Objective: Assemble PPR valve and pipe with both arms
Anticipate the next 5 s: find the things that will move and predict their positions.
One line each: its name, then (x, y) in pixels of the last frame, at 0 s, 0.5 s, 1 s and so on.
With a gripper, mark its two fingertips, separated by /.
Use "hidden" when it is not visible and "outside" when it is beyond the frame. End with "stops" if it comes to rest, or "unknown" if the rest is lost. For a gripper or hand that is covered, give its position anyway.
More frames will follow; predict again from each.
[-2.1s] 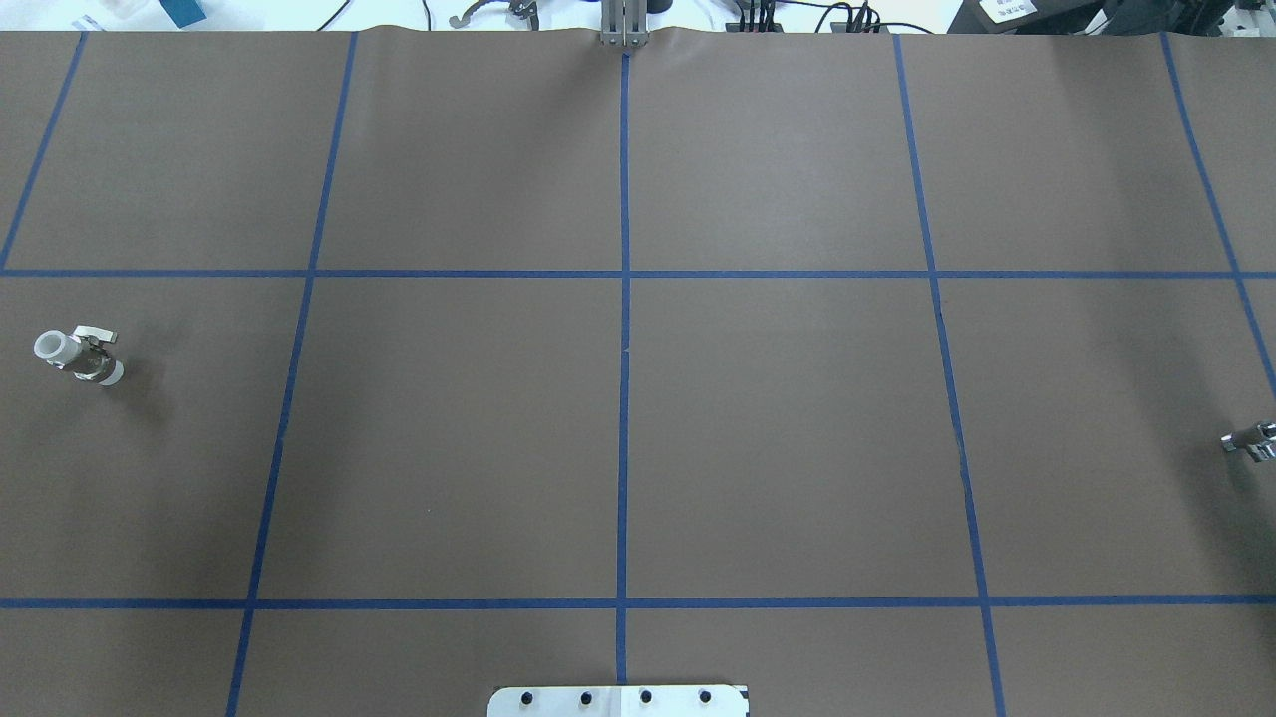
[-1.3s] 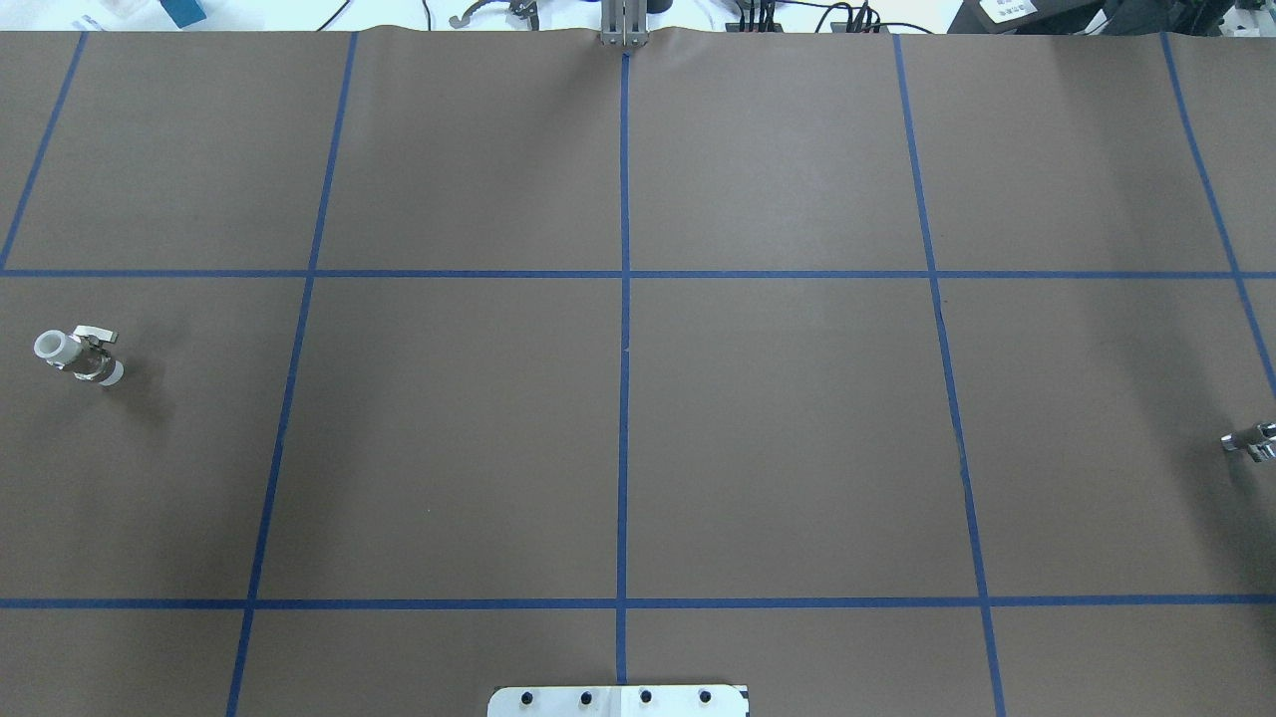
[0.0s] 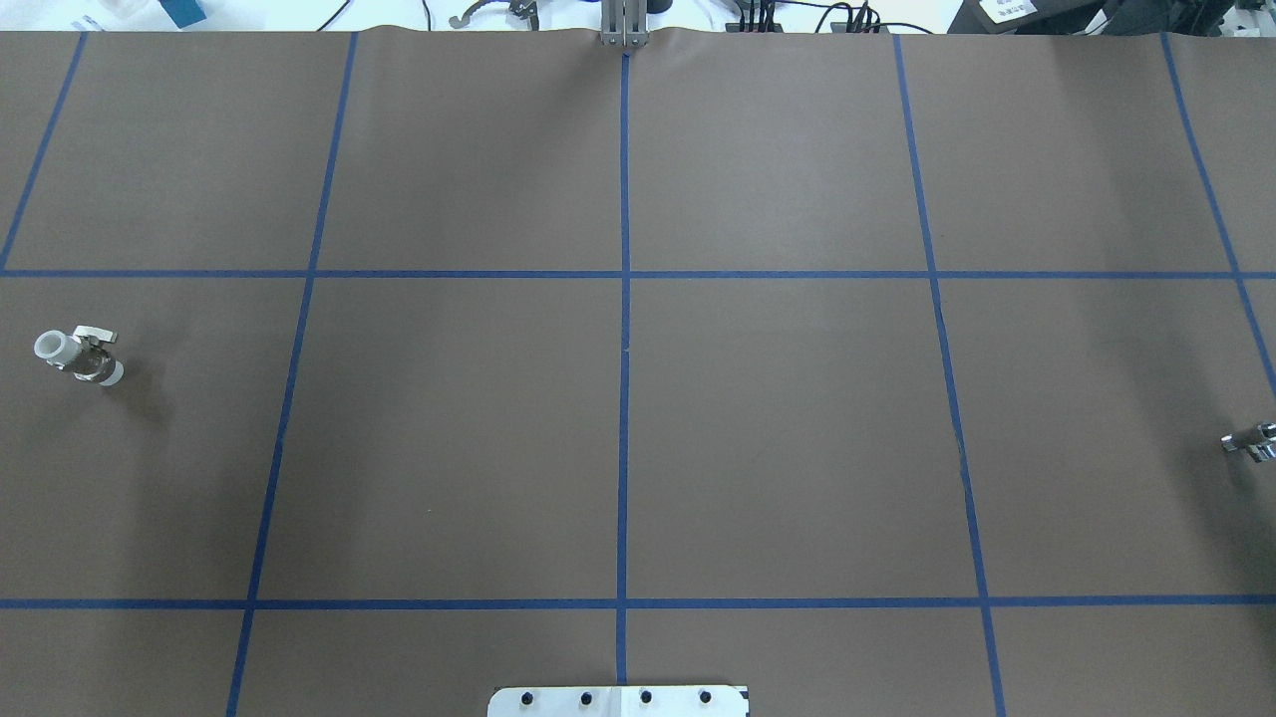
white PPR valve with handle: (82, 356) (82, 356) (82, 356) (82, 356) (87, 351) (102, 336) (220, 295) (468, 317) (632, 342) (623, 361) (621, 370)
robot's left gripper: outside outside/(37, 351) outside/(67, 356) (7, 337)/(81, 345) (24, 337)/(82, 343) (53, 331)/(83, 333) (187, 274)/(219, 271) (458, 303)/(490, 296) (617, 333)/(647, 326) (600, 351)/(630, 344) (603, 354)/(633, 348)

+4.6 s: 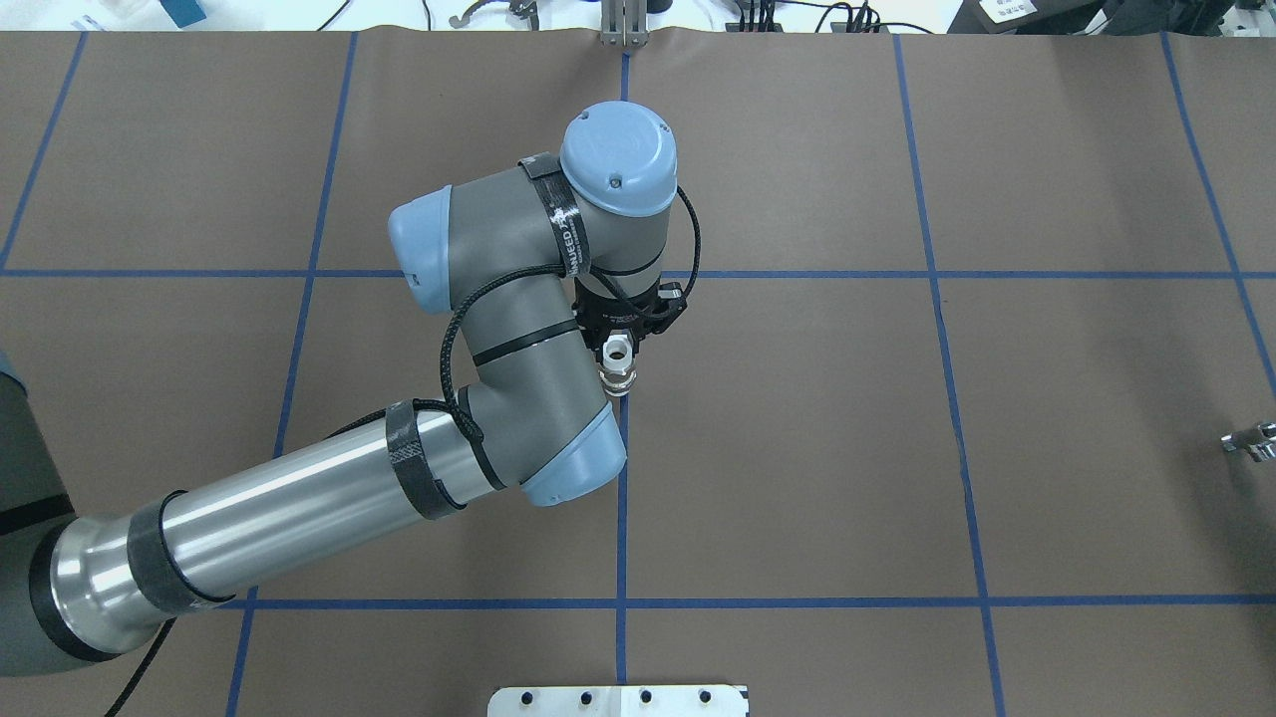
robot's left gripper: (599, 352)/(629, 345) (605, 358)/(634, 352) (607, 365)/(637, 359) (607, 368)/(648, 359) (546, 351)/(620, 334) (451, 347)/(529, 331) (441, 342)/(519, 325) stops
robot's right gripper: outside outside outside outside (1264, 325)/outside (1263, 400)/outside (1264, 442)/outside (1256, 449)/outside (1245, 450)/outside (1241, 443)/outside (1247, 443)/(1273, 441)

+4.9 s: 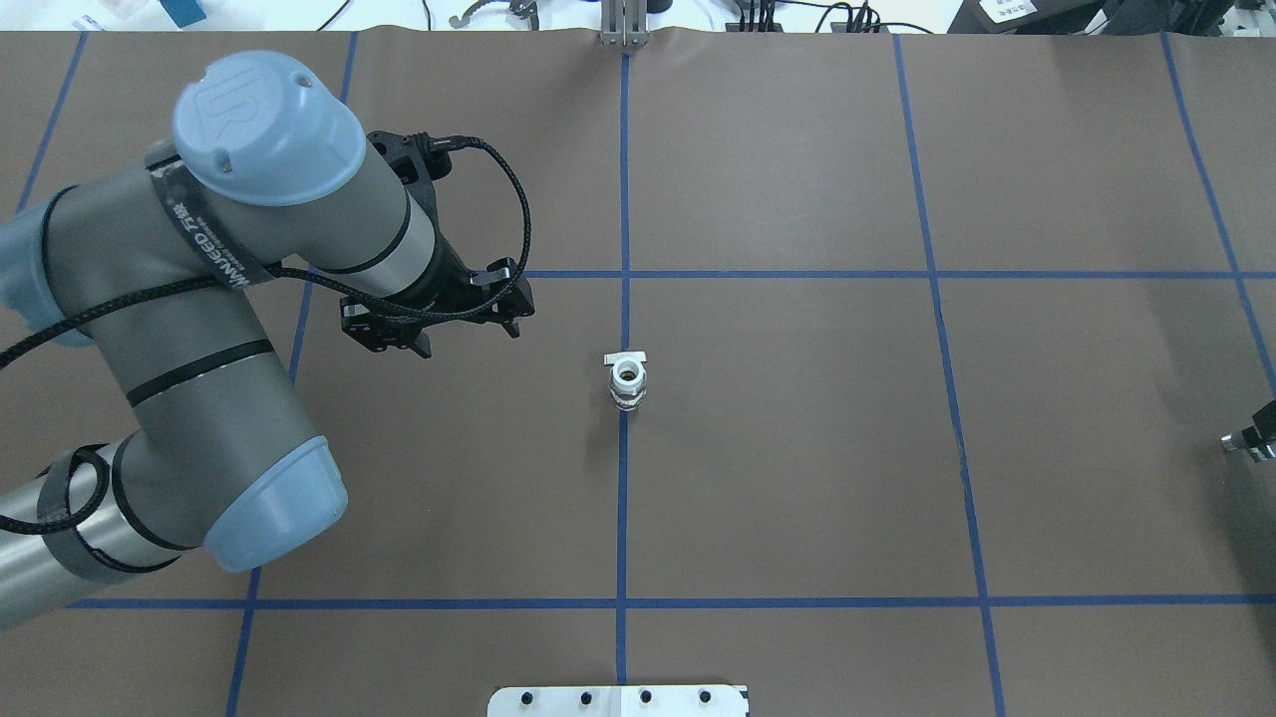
chrome pipe fitting: (1252, 442) (1122, 388) (991, 333) (864, 293) (749, 315) (656, 337) (642, 353) (634, 361) stops
robot's left gripper: (431, 346)/(511, 328) (417, 339)/(499, 322) (265, 334)/(352, 329) (121, 320)/(218, 329) (60, 328)/(155, 343) stops
robot's right gripper: (1244, 443)/outside (1229, 423)/(1249, 422) (1088, 305)/(1110, 309) (823, 294)/(844, 304) (676, 318)/(698, 329) (640, 330)/(662, 341) (630, 349)/(653, 359) (620, 356)/(642, 366) stops

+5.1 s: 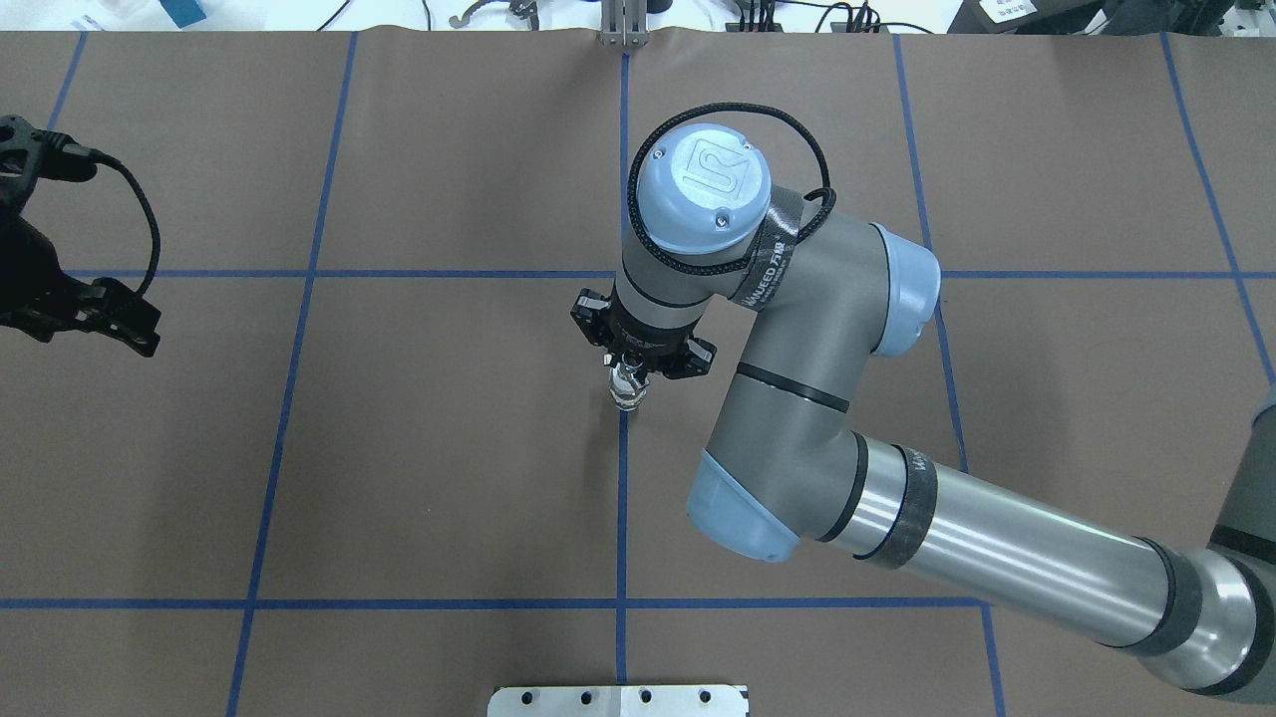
robot's right gripper: (617, 365)/(639, 375) (617, 366)/(639, 375) (614, 364)/(636, 373) (616, 364)/(637, 374) (608, 361)/(630, 371) (605, 361)/(627, 370) (609, 365)/(631, 374) (612, 365)/(637, 375) (590, 350)/(665, 382) (592, 350)/(668, 383) (615, 332)/(693, 367)

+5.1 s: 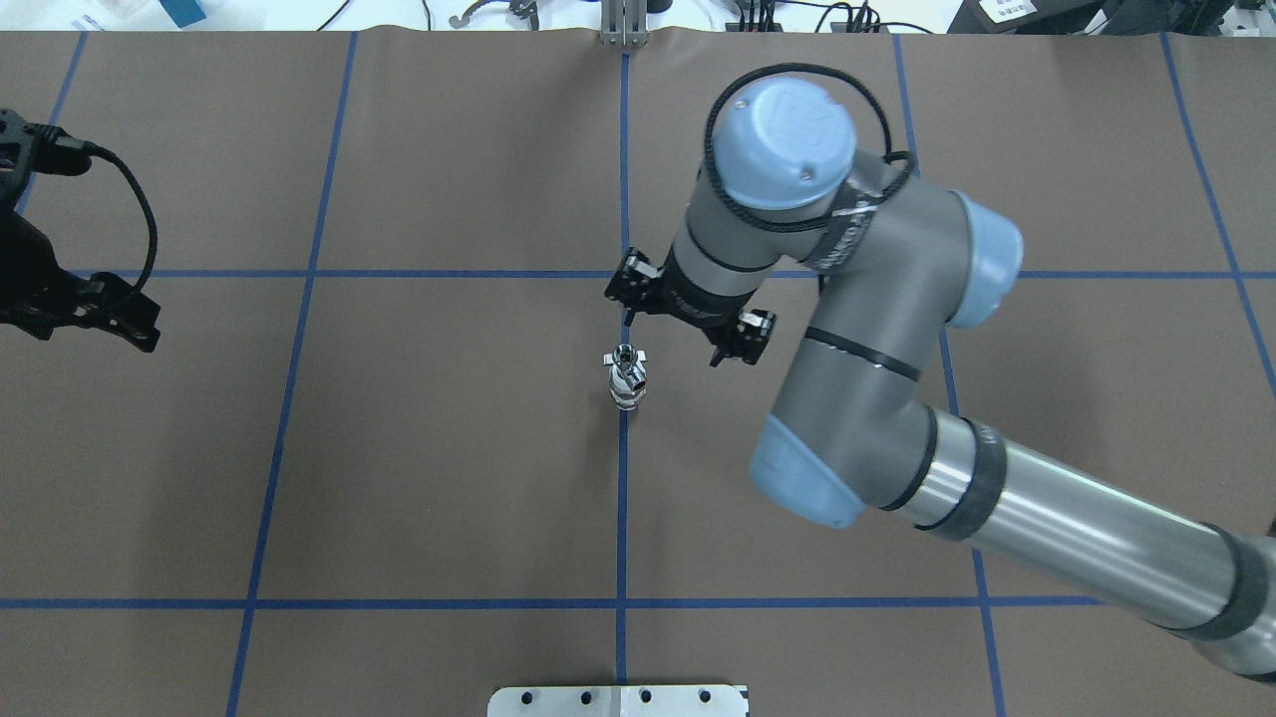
robot's left gripper: (53, 329)/(150, 342) (25, 313)/(122, 328) outside/(3, 306) outside outside outside outside outside outside outside outside
robot's right gripper: (631, 326)/(709, 362) (811, 305)/(892, 333) (1059, 283)/(1143, 292) (1268, 277)/outside outside outside outside outside outside outside outside

